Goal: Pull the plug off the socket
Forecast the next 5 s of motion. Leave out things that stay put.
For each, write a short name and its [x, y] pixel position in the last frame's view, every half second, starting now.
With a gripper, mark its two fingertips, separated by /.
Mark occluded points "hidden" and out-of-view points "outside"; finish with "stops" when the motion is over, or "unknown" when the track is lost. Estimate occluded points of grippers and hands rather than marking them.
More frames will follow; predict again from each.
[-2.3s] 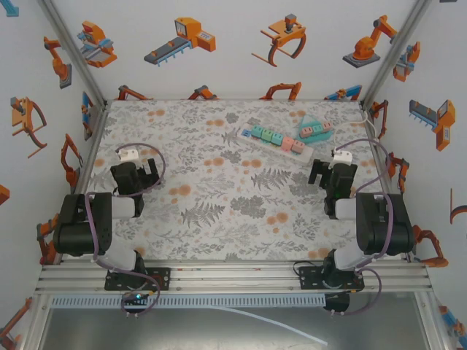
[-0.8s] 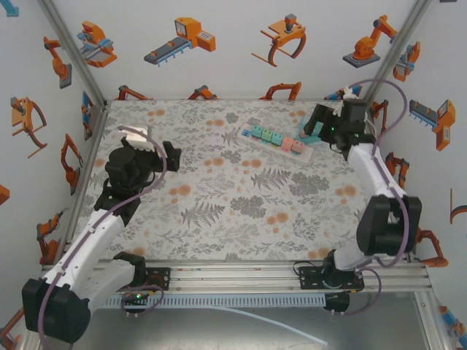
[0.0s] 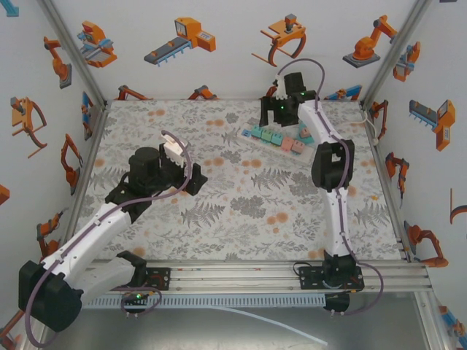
white power strip: [276, 145] [274, 150] [260, 177] [256, 184] [252, 187] [252, 187] [252, 187] [251, 187] stops
dusty pink plug: [298, 147] [297, 152] [286, 178] [282, 182] [279, 183] [279, 183] [279, 183] [277, 184] stops
salmon plug: [287, 144] [286, 148] [274, 176] [270, 181] [267, 184] [267, 184] [267, 184] [265, 184] [264, 185] stops
teal plug: [277, 139] [275, 145] [262, 172] [258, 179] [255, 184] [255, 184] [254, 184] [253, 184] stops
green plug: [267, 135] [264, 142] [251, 169] [246, 178] [242, 184] [242, 184] [242, 184] [241, 184] stops
teal plug: [257, 131] [254, 139] [240, 167] [234, 177] [231, 184] [231, 184] [230, 184] [229, 183] stops
robot's left gripper: [187, 154]/[208, 168] [183, 154]/[205, 167] [180, 154]/[203, 166] [182, 158]/[205, 165] [188, 163]/[209, 159] [196, 169]/[214, 164] [203, 173]/[215, 169] [205, 178]/[215, 174] stops
robot's right gripper: [262, 114]/[281, 115] [255, 123]/[272, 127] [242, 149]/[258, 155] [224, 155]/[240, 158] [261, 151]/[277, 134] [272, 182]/[276, 165] [268, 184]/[270, 173] [263, 184]/[264, 177] stops

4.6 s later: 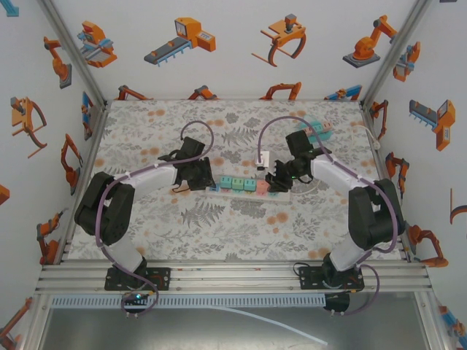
dusty pink plug: [274, 186] [275, 184] [277, 176] [279, 196] [281, 213] [284, 214] stops
robot's left gripper: [204, 178]/[213, 175] [204, 177]/[214, 175] [201, 174]/[214, 171] [210, 162]/[227, 169] [210, 165]/[225, 177] [208, 165]/[224, 175] [202, 164]/[221, 171] [186, 171]/[209, 171] [186, 173]/[207, 168] [194, 173]/[211, 169] [204, 174]/[215, 171]
robot's right gripper: [261, 186]/[262, 179] [262, 185]/[263, 178] [265, 168]/[269, 161] [276, 178]/[281, 180] [283, 197]/[288, 201] [284, 197]/[292, 203] [289, 196]/[300, 202] [278, 167]/[288, 163] [255, 186]/[258, 172] [252, 189]/[252, 177] [251, 188]/[252, 180]

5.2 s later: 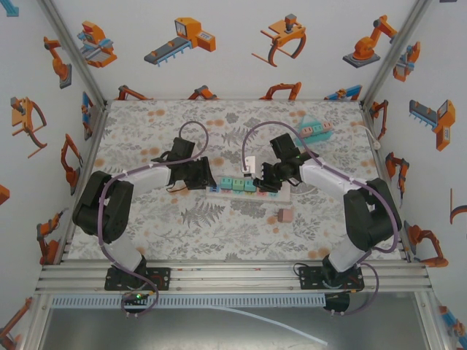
salmon plug: [263, 187] [263, 187] [263, 187] [263, 187] [263, 187] [263, 184] [266, 183] [271, 187] [269, 211] [266, 214] [266, 214]
robot's left gripper: [205, 177]/[215, 174] [205, 178]/[213, 176] [207, 178]/[214, 177] [207, 178]/[215, 177] [208, 177]/[216, 177] [208, 177]/[216, 177] [204, 181]/[214, 181] [201, 170]/[213, 170] [212, 176]/[227, 188] stops
robot's right gripper: [251, 188]/[252, 180] [251, 188]/[252, 180] [251, 188]/[252, 180] [251, 187]/[252, 179] [251, 187]/[252, 179] [251, 183]/[252, 175] [252, 173]/[254, 165] [271, 170]/[278, 169] [272, 195]/[278, 197] [265, 198]/[272, 201] [266, 198]/[273, 201]

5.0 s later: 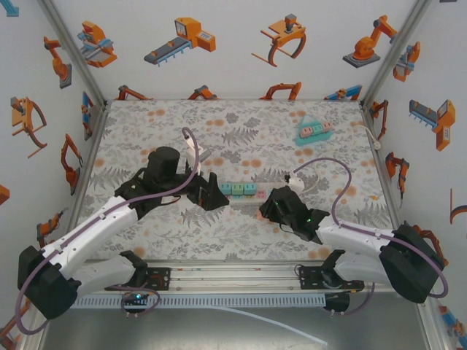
robot's left gripper: [214, 177]/[229, 189] [212, 177]/[228, 188] [196, 174]/[218, 180] [181, 174]/[203, 171] [187, 177]/[207, 173] [196, 179]/[210, 176] [202, 184]/[213, 182] [206, 184]/[215, 183] stops
robot's right gripper: [266, 198]/[273, 201] [272, 200]/[282, 203] [273, 185]/[285, 182] [244, 181]/[247, 168] [238, 193]/[238, 181] [238, 192]/[238, 183] [237, 192]/[238, 184] [238, 192]/[238, 184] [237, 192]/[238, 184] [238, 190]/[238, 183] [238, 186]/[239, 179]

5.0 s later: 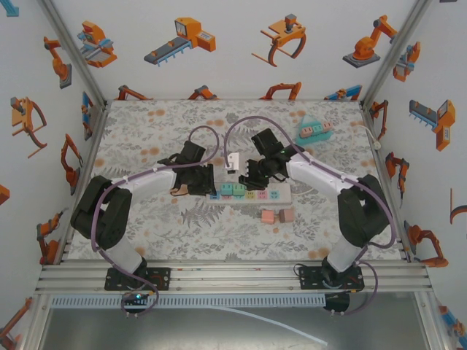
teal plug: [251, 184] [256, 175] [289, 172] [308, 197] [302, 210] [298, 213] stops
robot's left gripper: [207, 183]/[216, 183] [208, 181]/[218, 181] [207, 167]/[219, 169] [208, 171]/[226, 181] [209, 171]/[226, 181] [208, 171]/[226, 181] [208, 171]/[226, 181] [203, 169]/[223, 178] [190, 170]/[213, 172] [183, 171]/[206, 169] [188, 173]/[210, 171]
robot's right gripper: [238, 186]/[239, 178] [243, 171]/[246, 163] [286, 155]/[291, 155] [311, 182]/[316, 187] [303, 197]/[308, 201] [296, 199]/[302, 205] [301, 198]/[309, 205] [301, 171]/[311, 175] [248, 171]/[253, 160] [229, 189]/[228, 177] [229, 192]/[229, 184]

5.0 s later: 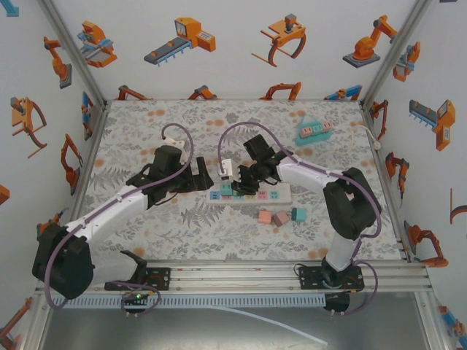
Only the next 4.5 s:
green plug: [239, 190] [239, 190] [239, 190] [239, 190] [239, 190] [240, 189] [241, 186] [242, 182] [244, 184] [246, 198]
robot's left gripper: [188, 173]/[210, 171] [201, 176]/[211, 175] [204, 183]/[213, 181] [205, 186]/[214, 184] [205, 185]/[213, 184] [206, 185]/[215, 184] [207, 185]/[215, 184] [206, 184]/[215, 183] [205, 173]/[215, 173] [197, 162]/[208, 167]
robot's right gripper: [229, 192]/[229, 184] [229, 191]/[229, 184] [229, 191]/[229, 184] [229, 191]/[229, 184] [228, 191]/[228, 184] [229, 191]/[229, 184] [228, 187]/[229, 180] [228, 183]/[229, 176] [243, 165]/[249, 160] [255, 183]/[261, 183]

